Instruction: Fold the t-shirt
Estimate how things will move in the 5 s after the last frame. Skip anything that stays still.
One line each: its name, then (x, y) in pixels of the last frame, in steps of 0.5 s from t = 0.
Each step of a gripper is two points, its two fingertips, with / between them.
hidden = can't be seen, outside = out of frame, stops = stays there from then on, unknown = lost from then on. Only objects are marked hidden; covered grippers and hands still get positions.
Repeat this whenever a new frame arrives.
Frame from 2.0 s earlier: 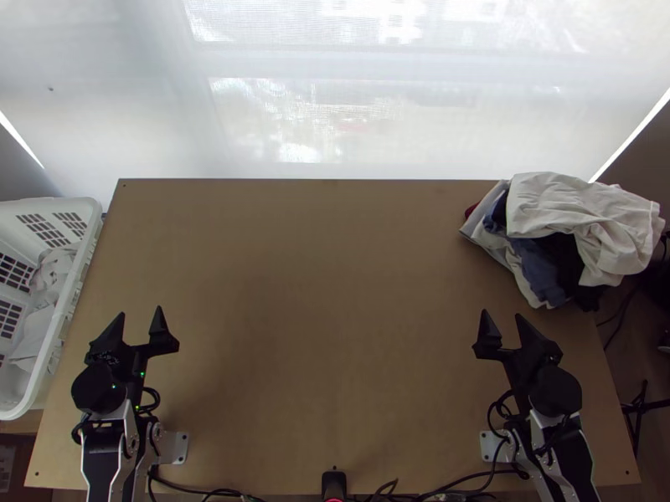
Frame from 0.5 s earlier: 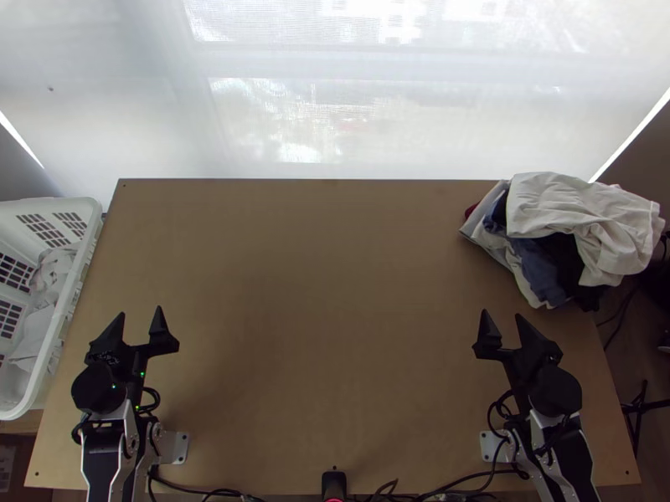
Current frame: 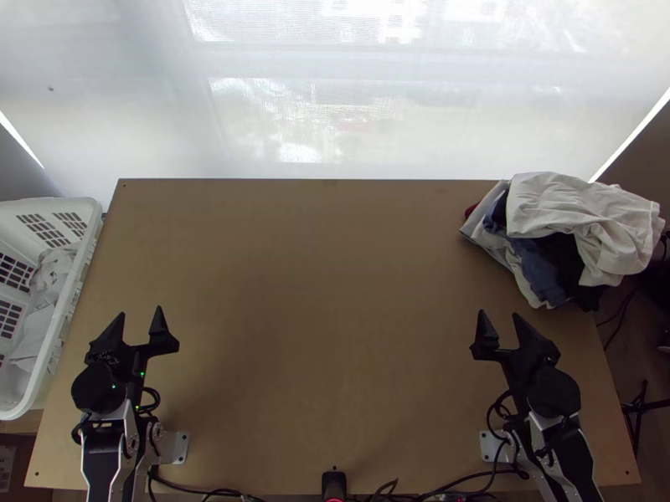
white t-shirt: (42, 309) (42, 309) (42, 309) (42, 309) (42, 309) (42, 309) (42, 309) (42, 309) (42, 308) (40, 305) (31, 277)
robot's left gripper: (129, 315)/(166, 309) (129, 315)/(166, 309) (135, 314)/(172, 310) (112, 303)/(153, 297) (42, 281)/(87, 263) outside/(26, 229) (7, 266)/(39, 247) (38, 278)/(63, 259) (64, 286)/(83, 270) (62, 274)/(62, 273) outside
robot's right gripper: (477, 310)/(513, 313) (498, 295)/(546, 292) (520, 279)/(575, 278) (533, 284)/(590, 280) (523, 300)/(577, 293) (522, 296)/(575, 288) (524, 303)/(577, 292) (538, 328)/(591, 317) (552, 334)/(607, 327) (550, 336)/(605, 329) (538, 327)/(591, 317)

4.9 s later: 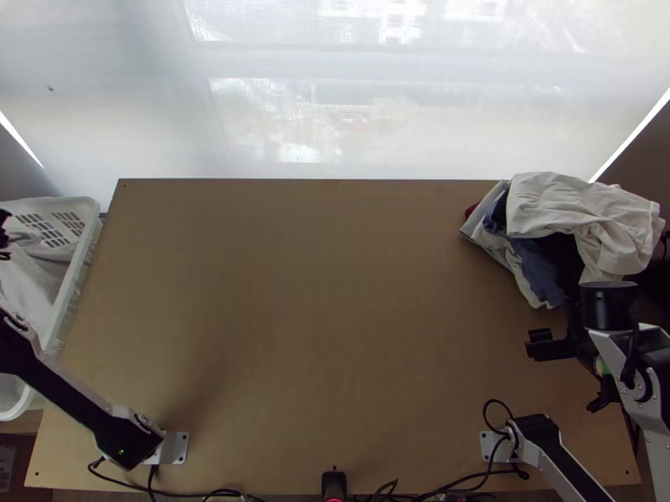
white t-shirt: (31, 287) (31, 238) (140, 268) (204, 294) (247, 310) (274, 312) (280, 313) stops
robot's left gripper: (2, 241)/(3, 240) outside (191, 204)/(191, 204) (316, 253)/(317, 253) (403, 300)/(403, 301) (420, 272)/(443, 292) (291, 219)/(324, 244) (153, 268)/(193, 276) (130, 310)/(171, 311) (130, 323)/(170, 322) (129, 333)/(169, 332)
robot's right gripper: (540, 331)/(593, 321) (533, 314)/(586, 297) (526, 308)/(578, 287) (539, 301)/(594, 284) (556, 302)/(614, 292) (539, 299)/(593, 285) (466, 285)/(507, 258) (360, 338)/(376, 295) (299, 375)/(306, 335) (283, 376)/(290, 341) (278, 366)/(280, 357)

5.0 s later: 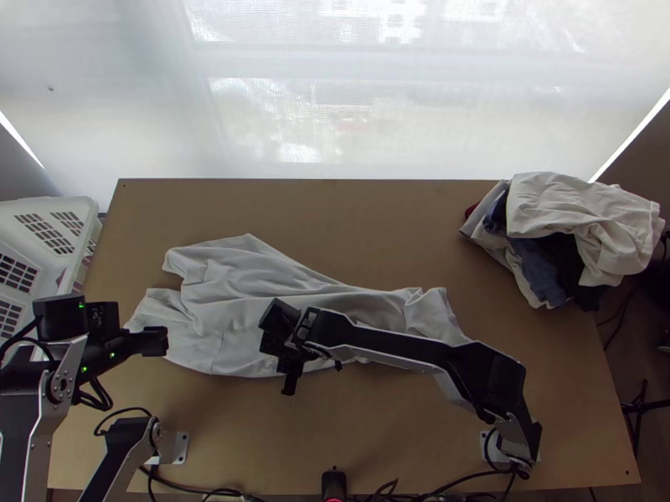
white t-shirt: (280, 313) (291, 300) (309, 292) (327, 284) (341, 283) (353, 284) (354, 289) stops
robot's left gripper: (129, 333)/(169, 332) (133, 330)/(172, 329) (143, 315)/(180, 315) (153, 306)/(189, 308) (159, 299)/(194, 301) (165, 286)/(199, 288) (180, 256)/(212, 256) (205, 261)/(219, 261) (214, 259)/(214, 259) (209, 259)/(209, 259) (208, 269)/(208, 269)
robot's right gripper: (278, 366)/(280, 357) (281, 323)/(282, 322) (317, 262)/(318, 261) (369, 228)/(370, 226) (441, 221)/(442, 220) (459, 235)/(462, 232) (440, 253)/(471, 226) (421, 259)/(450, 229) (391, 295)/(414, 258) (346, 358)/(353, 318) (316, 359)/(321, 325)

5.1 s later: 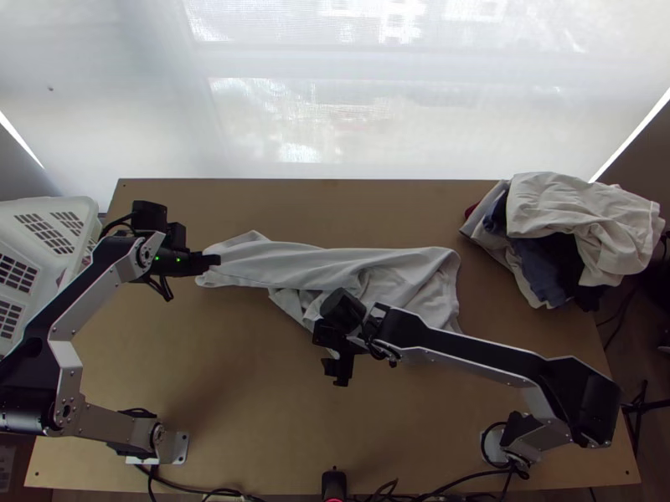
white t-shirt: (353, 290) (353, 290) (353, 290) (350, 287) (341, 281) (320, 261) (300, 237) (309, 237) (318, 266) (340, 264) (362, 307)
robot's left gripper: (207, 269)/(207, 269) (207, 269)/(207, 269) (207, 269)/(207, 269) (203, 266)/(203, 266) (185, 241)/(185, 241) (132, 210)/(132, 210) (33, 178)/(33, 178) outside outside outside outside
robot's right gripper: (319, 362)/(324, 328) (338, 371)/(342, 340) (340, 353)/(341, 345) (344, 308)/(344, 307) (389, 235)/(390, 234) (456, 182)/(457, 181) (564, 127)/(565, 125) outside outside outside outside

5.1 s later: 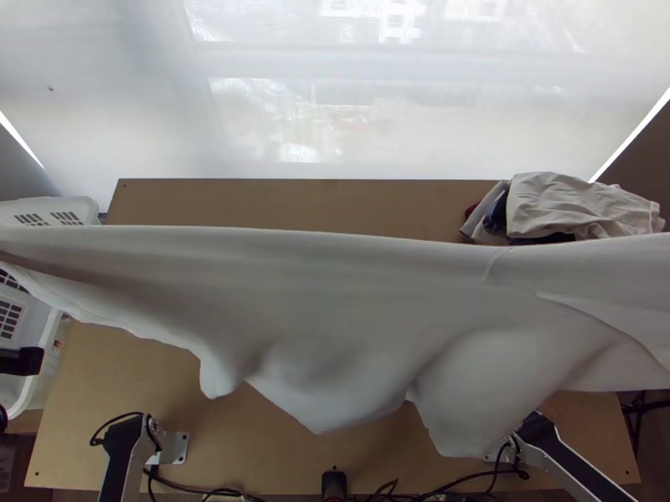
white t-shirt: (366, 319) (307, 299) (295, 297) (290, 290) (283, 282) (281, 284) (281, 288) (281, 290) (281, 294) (281, 301) (281, 305)
robot's left gripper: outside (44, 201)/(44, 201) (141, 191)/(141, 191) (168, 181)/(168, 181) (160, 184)/(160, 184) (170, 189)/(170, 189) (174, 199)/(174, 199) (164, 207)/(164, 207) (160, 220)/(160, 220) (159, 236)/(159, 236) (161, 256)/(161, 256)
robot's right gripper: outside (662, 132)/(665, 132) (460, 139)/(461, 139) (415, 126)/(416, 126) (401, 118)/(401, 118) (390, 127)/(391, 126) (390, 149)/(391, 149) (396, 171)/(397, 170) (400, 185)/(401, 185) (398, 214)/(399, 214) (401, 241)/(402, 241)

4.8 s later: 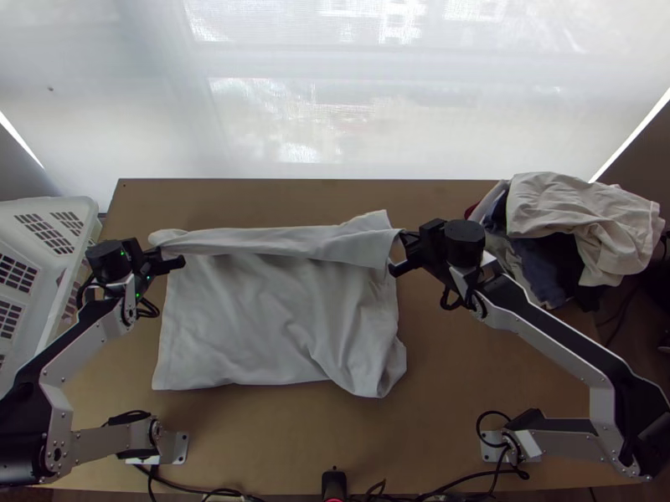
robot's left gripper: (160, 248)/(160, 248) (163, 270)/(163, 270) (165, 284)/(165, 284) (166, 290)/(166, 290) (163, 297)/(169, 296) (162, 316)/(191, 314) (151, 346)/(182, 346) (146, 370)/(176, 372) (171, 375)/(171, 375) (168, 330)/(168, 330) (167, 302)/(167, 302)
robot's right gripper: (398, 233)/(399, 232) (407, 250)/(407, 250) (411, 259)/(412, 259) (418, 263)/(419, 262) (416, 273)/(426, 269) (403, 285)/(436, 267) (417, 299)/(452, 277) (414, 300)/(448, 275) (403, 309)/(434, 280) (399, 386)/(412, 344) (397, 407)/(403, 365)

